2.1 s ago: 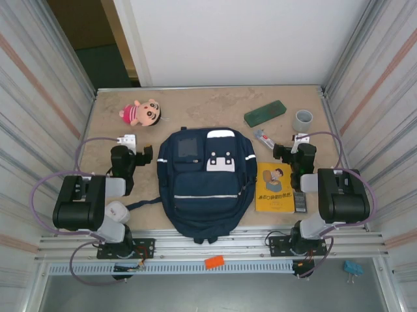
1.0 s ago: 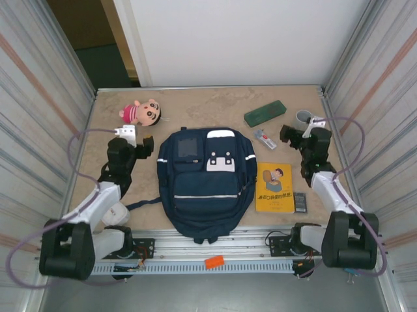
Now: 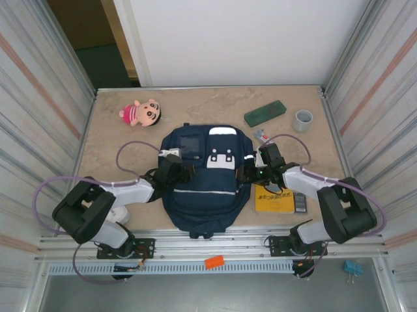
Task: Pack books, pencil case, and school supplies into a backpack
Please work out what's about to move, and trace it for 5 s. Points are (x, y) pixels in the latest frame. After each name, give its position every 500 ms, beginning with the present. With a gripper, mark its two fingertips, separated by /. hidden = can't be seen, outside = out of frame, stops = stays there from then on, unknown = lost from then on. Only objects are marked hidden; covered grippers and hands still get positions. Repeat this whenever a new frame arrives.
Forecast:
navy blue backpack: (206, 177) (201, 165) (206, 167) (204, 167) (201, 166) (200, 165) (197, 163) (194, 169) (192, 170) (188, 166) (186, 165)
robot's left gripper: (181, 168)/(192, 167) (172, 154)/(183, 151) (189, 154)/(201, 163) (210, 178)/(215, 194) (199, 175)/(207, 193) (207, 170)/(213, 186) (204, 176)/(204, 177) (188, 176)/(189, 177) (186, 175)/(186, 176) (177, 161)/(177, 162) (176, 161)/(177, 162)
robot's right gripper: (237, 175)/(248, 178) (227, 156)/(238, 159) (238, 155)/(251, 158) (239, 173)/(251, 177) (224, 181)/(235, 183) (236, 171)/(248, 173) (238, 175)/(250, 176) (238, 174)/(249, 172) (240, 174)/(250, 172) (238, 180)/(248, 176) (230, 172)/(237, 167)

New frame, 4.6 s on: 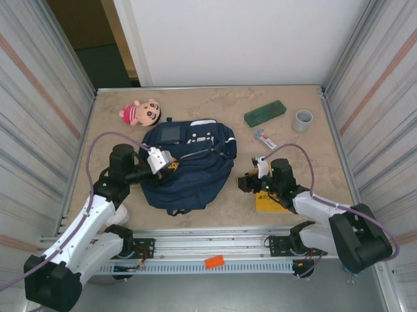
navy blue backpack: (187, 165) (186, 165) (184, 164) (181, 163) (182, 165) (181, 164) (184, 161) (191, 156) (199, 154) stops
robot's left gripper: (177, 160)/(177, 161) (176, 161)/(177, 162) (174, 159)/(175, 160) (174, 159)/(175, 160) (174, 158)/(175, 159) (171, 156)/(172, 157) (174, 153)/(174, 154) (190, 153)/(190, 154) (197, 153)/(198, 154) (196, 154)/(197, 155) (191, 150)/(197, 156)
robot's right gripper: (237, 179)/(245, 175) (230, 169)/(236, 165) (232, 167)/(232, 167) (232, 170)/(238, 166) (225, 163)/(230, 160) (228, 162)/(228, 161) (225, 173)/(226, 173) (222, 184)/(222, 183) (213, 187)/(214, 187) (219, 170)/(226, 172) (215, 166)/(216, 167)

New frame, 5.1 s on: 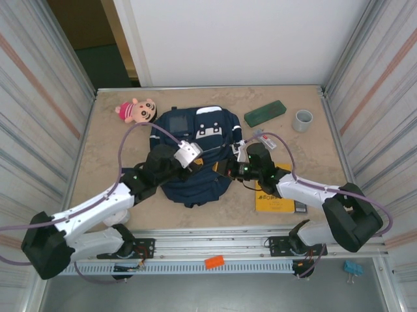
navy blue backpack: (196, 153) (201, 152) (203, 152) (204, 154) (203, 155) (203, 155) (204, 156) (204, 157) (201, 155) stops
robot's left gripper: (193, 150)/(200, 157) (203, 176)/(215, 184) (209, 179)/(224, 185) (211, 180)/(211, 180) (215, 187)/(229, 192) (206, 183)/(210, 183) (199, 181)/(205, 182) (193, 175)/(207, 180) (184, 176)/(198, 184) (188, 170)/(201, 189) (198, 166)/(204, 179)

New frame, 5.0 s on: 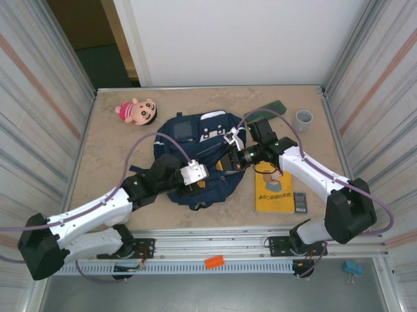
navy blue backpack: (199, 158) (198, 161) (199, 161) (199, 161) (200, 162) (202, 160) (204, 156) (212, 155) stops
robot's left gripper: (198, 166)/(204, 179) (199, 176)/(200, 176) (199, 178)/(199, 178) (200, 177)/(201, 178) (198, 169)/(207, 183) (196, 168)/(206, 185) (209, 174)/(210, 176) (216, 176)/(217, 177) (216, 174)/(217, 176) (212, 168)/(218, 181) (200, 179)/(211, 190)
robot's right gripper: (216, 167)/(217, 167) (226, 170)/(232, 168) (221, 183)/(227, 179) (220, 187)/(225, 184) (223, 186)/(224, 186) (229, 180)/(229, 180) (233, 176)/(234, 176) (225, 185)/(225, 185) (227, 172)/(235, 173) (232, 168)/(232, 168) (238, 167)/(245, 172)

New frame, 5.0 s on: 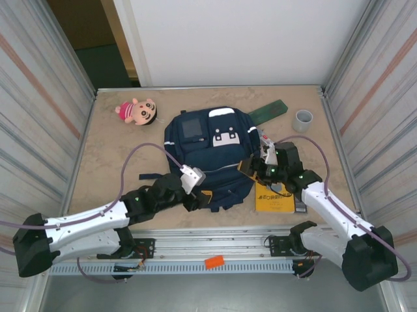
navy blue backpack: (212, 156) (212, 156) (210, 154) (209, 153) (209, 154) (210, 154) (212, 153) (218, 156) (214, 168) (208, 169) (198, 168)
robot's left gripper: (200, 179)/(211, 190) (197, 185)/(210, 192) (212, 188)/(230, 191) (219, 189)/(237, 190) (224, 191)/(225, 191) (227, 192)/(227, 192) (217, 190)/(218, 190) (185, 189)/(186, 189) (166, 170)/(167, 170) (164, 164)/(170, 162) (149, 157)/(161, 152)
robot's right gripper: (238, 167)/(246, 173) (240, 171)/(246, 177) (242, 171)/(242, 171) (240, 171)/(240, 171) (240, 171)/(241, 173) (234, 176)/(240, 182) (241, 167)/(242, 167) (244, 154)/(245, 154) (243, 148)/(243, 148) (240, 148)/(241, 148) (217, 156)/(217, 156)

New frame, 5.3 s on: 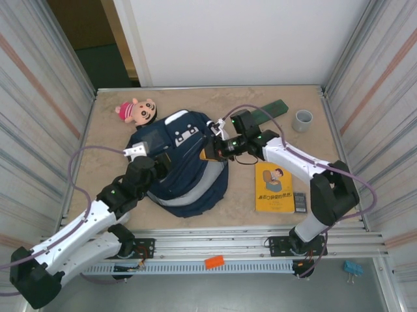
navy blue backpack: (180, 162) (174, 159) (173, 159) (173, 159) (173, 159) (173, 159) (171, 159) (170, 158) stops
yellow book: (274, 187) (274, 187) (274, 187) (267, 188) (263, 188) (248, 189) (244, 190) (243, 189) (242, 189) stops
robot's left gripper: (150, 159)/(163, 154) (179, 162)/(192, 161) (240, 175)/(251, 176) (248, 181)/(260, 182) (246, 180)/(258, 179) (242, 174)/(253, 174) (242, 181)/(252, 181) (230, 176)/(242, 177) (224, 176)/(237, 178) (227, 177)/(239, 178) (241, 181)/(250, 182)
robot's right gripper: (201, 156)/(202, 156) (236, 153)/(247, 159) (280, 167)/(292, 178) (275, 177)/(282, 183) (272, 178)/(279, 184) (265, 184)/(270, 189) (259, 185)/(263, 189) (256, 187)/(264, 193) (257, 191)/(260, 193) (255, 190)/(257, 192) (253, 190)/(255, 192)

